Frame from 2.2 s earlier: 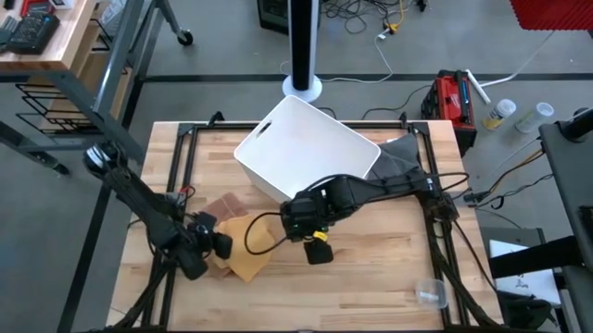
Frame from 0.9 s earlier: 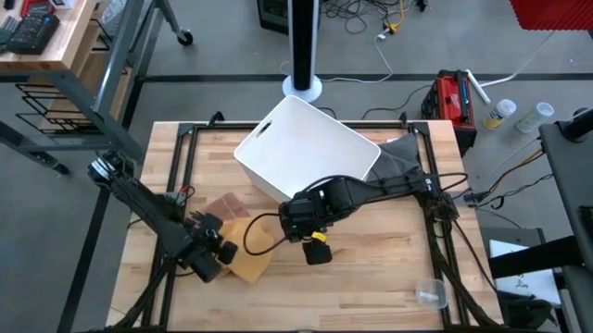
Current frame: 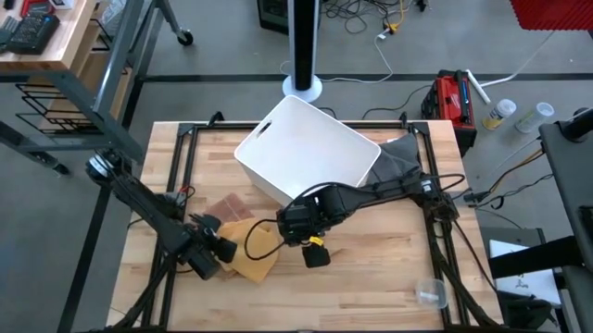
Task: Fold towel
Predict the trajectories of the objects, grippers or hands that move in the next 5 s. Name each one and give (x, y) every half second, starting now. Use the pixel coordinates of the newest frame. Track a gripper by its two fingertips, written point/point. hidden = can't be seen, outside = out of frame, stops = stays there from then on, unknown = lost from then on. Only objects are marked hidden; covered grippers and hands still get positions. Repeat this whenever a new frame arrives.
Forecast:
yellow towel: (244, 248) (250, 249) (255, 238) (248, 233) (239, 234) (233, 235) (230, 236) (237, 240) (240, 248) stops
brown checked towel: (231, 234) (236, 235) (238, 235) (237, 235) (235, 235) (233, 235) (232, 235) (233, 238) (234, 245) stops
left gripper: (218, 236)/(221, 240) (225, 232)/(228, 236) (236, 223)/(237, 225) (225, 219)/(227, 222) (215, 220)/(217, 223) (215, 222)/(217, 225) (225, 236)/(230, 243) (226, 244)/(232, 250) (231, 253)/(237, 259) (232, 255)/(237, 261) (237, 246)/(240, 252)
right gripper: (272, 234)/(272, 239) (271, 234)/(271, 239) (276, 230)/(276, 236) (288, 235)/(288, 241) (279, 235)/(281, 248) (257, 228)/(258, 252) (239, 228)/(241, 248) (250, 233)/(253, 251) (246, 232)/(248, 247) (254, 232)/(256, 245) (271, 230)/(272, 241)

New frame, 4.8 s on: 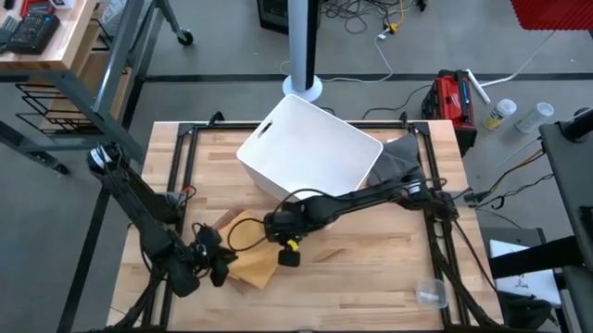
white plastic bin: (309, 157) (314, 157) (314, 157) (314, 157) (314, 157) (314, 157) (299, 152) (297, 152) (298, 155) stops
gray towel: (394, 165) (394, 165) (394, 165) (394, 165) (394, 165) (394, 165) (393, 167) (392, 169) (390, 175) (375, 199) (338, 249)
left gripper: (234, 252)/(238, 257) (241, 237)/(243, 243) (236, 250)/(238, 256) (240, 247)/(242, 258) (244, 244)/(246, 259) (246, 240)/(249, 257) (244, 237)/(248, 253) (244, 236)/(249, 253) (247, 238)/(251, 253) (261, 239)/(265, 253) (289, 236)/(293, 254)
right gripper: (261, 230)/(263, 242) (284, 228)/(286, 240) (302, 243)/(305, 255) (328, 218)/(331, 231) (354, 192)/(357, 206) (373, 169)/(376, 184) (372, 166)/(376, 178) (375, 170)/(378, 174) (373, 171)/(376, 176) (362, 186)/(363, 191) (334, 221)/(336, 226)

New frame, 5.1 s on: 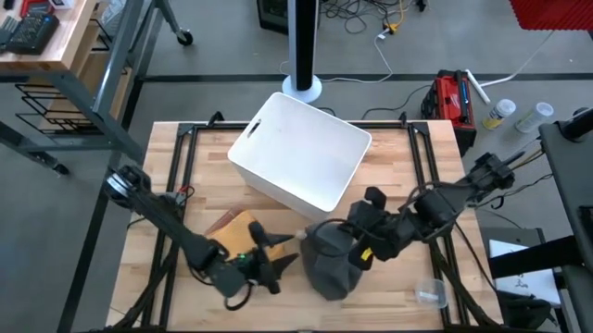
gray towel: (331, 259) (330, 253) (302, 228) (287, 213) (284, 212) (285, 221) (288, 237) (298, 280) (305, 292) (318, 279) (308, 296)
left gripper: (295, 236)/(299, 254) (317, 217)/(318, 244) (296, 201)/(298, 207) (281, 182)/(283, 187) (278, 181)/(280, 186) (271, 199)/(273, 203) (267, 228)/(268, 232) (276, 288)/(276, 292) (289, 284)/(289, 288) (300, 279)/(300, 282) (296, 322)/(296, 323)
right gripper: (329, 228)/(331, 233) (320, 228)/(322, 233) (352, 196)/(350, 209) (320, 222)/(316, 242) (300, 218)/(297, 240) (316, 214)/(314, 226) (329, 228)/(328, 232) (332, 294)/(332, 298) (339, 287)/(339, 291) (361, 282)/(361, 287) (347, 323)/(347, 324)

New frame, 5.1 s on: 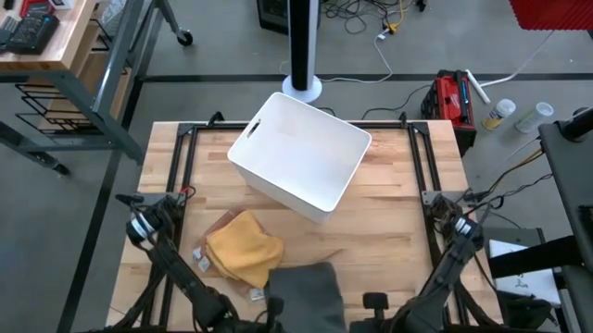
gray towel: (305, 301) (301, 298) (303, 290) (302, 288) (302, 288) (305, 289) (307, 289) (300, 290) (285, 283) (243, 238) (215, 236)
left gripper: (295, 331)/(295, 331) (276, 320)/(277, 324) (273, 287)/(275, 290) (262, 284)/(265, 292) (268, 282)/(273, 295) (289, 269)/(295, 287) (294, 267)/(300, 286) (294, 268)/(299, 282) (282, 267)/(286, 277) (223, 261)/(225, 273) (198, 259)/(198, 273)
right gripper: (342, 331)/(342, 331) (314, 305)/(314, 310) (300, 270)/(301, 276) (301, 276)/(302, 288) (314, 279)/(313, 295) (330, 268)/(326, 285) (330, 263)/(325, 281) (314, 269)/(310, 281) (290, 268)/(288, 274) (250, 228)/(247, 235) (220, 232)/(218, 239)

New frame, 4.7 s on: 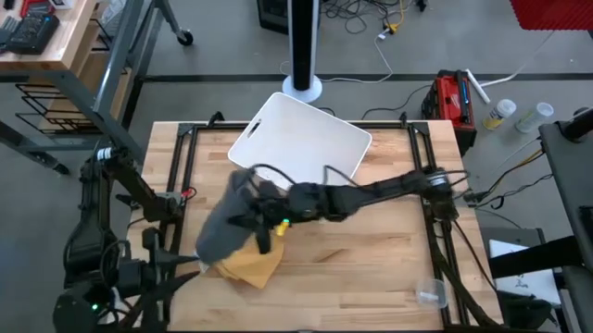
yellow towel: (244, 249) (244, 249) (246, 248) (250, 247) (250, 247) (246, 249) (240, 252) (239, 253) (239, 260) (240, 270) (237, 272)
brown checked towel: (235, 248) (235, 248) (236, 248) (238, 248) (238, 248) (237, 248) (233, 249) (231, 250) (231, 254) (233, 259) (231, 262)
gray towel: (227, 220) (223, 242) (240, 250) (250, 247) (256, 247) (248, 245) (238, 249) (237, 250) (238, 258) (240, 270) (236, 273)
left gripper: (199, 258)/(200, 272) (198, 258)/(198, 272) (215, 252)/(217, 264) (239, 235)/(245, 247) (230, 218)/(238, 233) (224, 219)/(233, 235) (223, 236)/(233, 253) (225, 248)/(237, 266) (228, 257)/(239, 273) (228, 261)/(237, 276) (224, 264)/(232, 279)
right gripper: (233, 213)/(231, 220) (227, 234)/(227, 241) (248, 232)/(249, 244) (262, 230)/(264, 245) (270, 244)/(271, 261) (262, 247)/(264, 262) (261, 251)/(262, 266) (266, 247)/(266, 264) (269, 245)/(268, 262) (266, 248)/(264, 267) (259, 254)/(262, 272)

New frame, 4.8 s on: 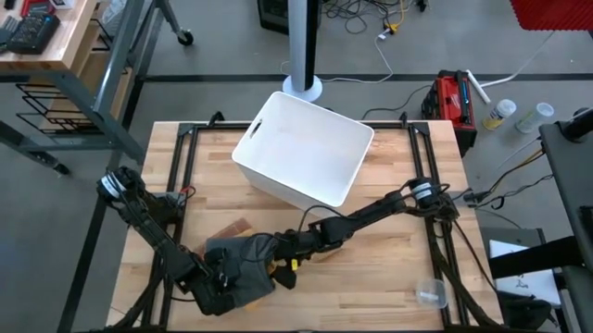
yellow towel: (241, 270) (232, 276) (230, 278) (232, 278) (235, 277) (235, 277) (235, 277) (235, 277) (236, 278) (236, 278) (243, 245)
brown checked towel: (233, 260) (229, 266) (227, 268) (228, 268) (228, 267) (229, 266) (229, 266) (229, 267) (230, 269) (234, 272) (237, 274)
gray towel: (239, 270) (230, 277) (229, 279) (232, 279) (235, 278) (234, 277) (234, 277) (232, 278) (230, 278) (232, 279) (239, 243)
left gripper: (228, 262)/(236, 277) (218, 266)/(225, 282) (216, 267)/(222, 282) (220, 265)/(225, 279) (225, 263)/(230, 275) (228, 268)/(235, 278) (228, 268)/(234, 278) (228, 269)/(234, 279) (226, 270)/(231, 282) (224, 278)/(228, 289) (216, 274)/(217, 279)
right gripper: (260, 251)/(260, 270) (258, 258)/(265, 275) (260, 260)/(269, 278) (267, 257)/(272, 278) (271, 258)/(269, 279) (265, 262)/(268, 280) (258, 260)/(263, 279) (244, 258)/(249, 278) (236, 266)/(242, 281) (242, 273)/(247, 279) (256, 231)/(260, 237)

